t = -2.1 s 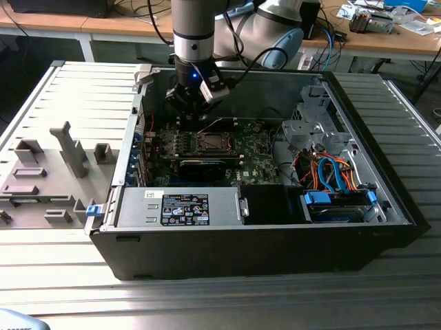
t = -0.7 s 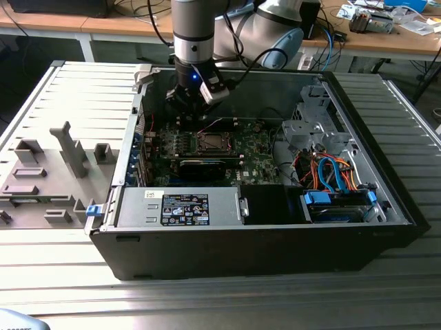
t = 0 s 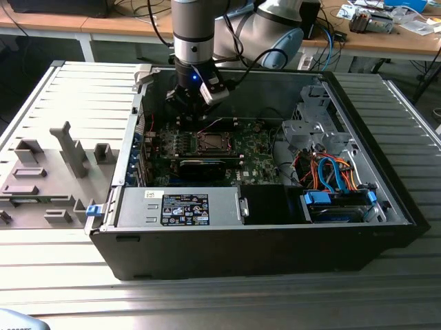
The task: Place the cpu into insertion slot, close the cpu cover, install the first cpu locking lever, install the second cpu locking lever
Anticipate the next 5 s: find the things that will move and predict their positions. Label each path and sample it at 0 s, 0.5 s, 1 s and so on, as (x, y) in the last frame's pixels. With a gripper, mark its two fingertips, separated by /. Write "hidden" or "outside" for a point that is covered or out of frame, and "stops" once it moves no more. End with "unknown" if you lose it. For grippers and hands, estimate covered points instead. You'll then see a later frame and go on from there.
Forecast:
gripper: (196, 129)/(196, 129) (197, 130)/(197, 130) (201, 130)/(200, 130) (204, 130)/(204, 130) (207, 131)/(207, 131) (211, 132)/(210, 132) (214, 133)/(213, 133) (216, 134)/(216, 134) stops

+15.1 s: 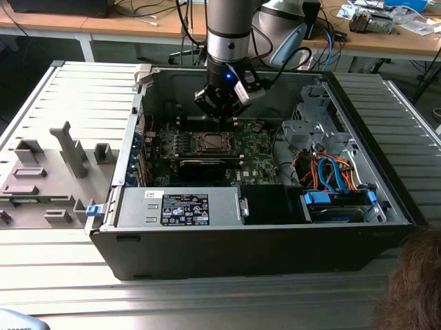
gripper: (222, 132)/(222, 132) (222, 133)/(222, 133) (223, 134)/(222, 134) (223, 135)/(222, 135) (223, 136)/(222, 136) (223, 136)/(222, 136) (223, 137)/(223, 137) (223, 138)/(223, 138) stops

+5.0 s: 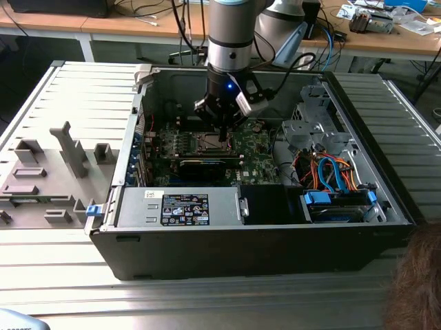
gripper: (223, 141)/(223, 141) (223, 143)/(223, 143) (223, 143)/(223, 143) (223, 144)/(223, 144) (224, 144)/(223, 144) (224, 145)/(223, 145) (224, 145)/(223, 146) (224, 146)/(223, 146) (222, 147)/(222, 147) (214, 148)/(214, 148) (207, 150)/(206, 150)

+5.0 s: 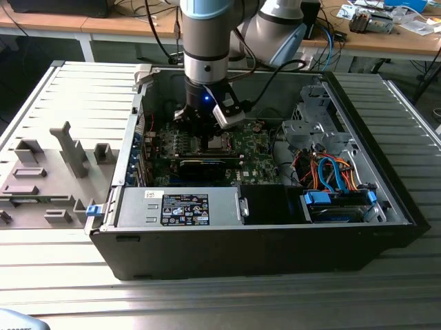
gripper: (207, 150)/(206, 150) (201, 151)/(201, 151) (199, 153)/(199, 153) (199, 153)/(198, 153) (198, 154)/(198, 154) (198, 156)/(197, 156) (197, 154)/(197, 154) (197, 154)/(197, 154) (197, 149)/(197, 149) (197, 143)/(197, 143) (198, 137)/(197, 137)

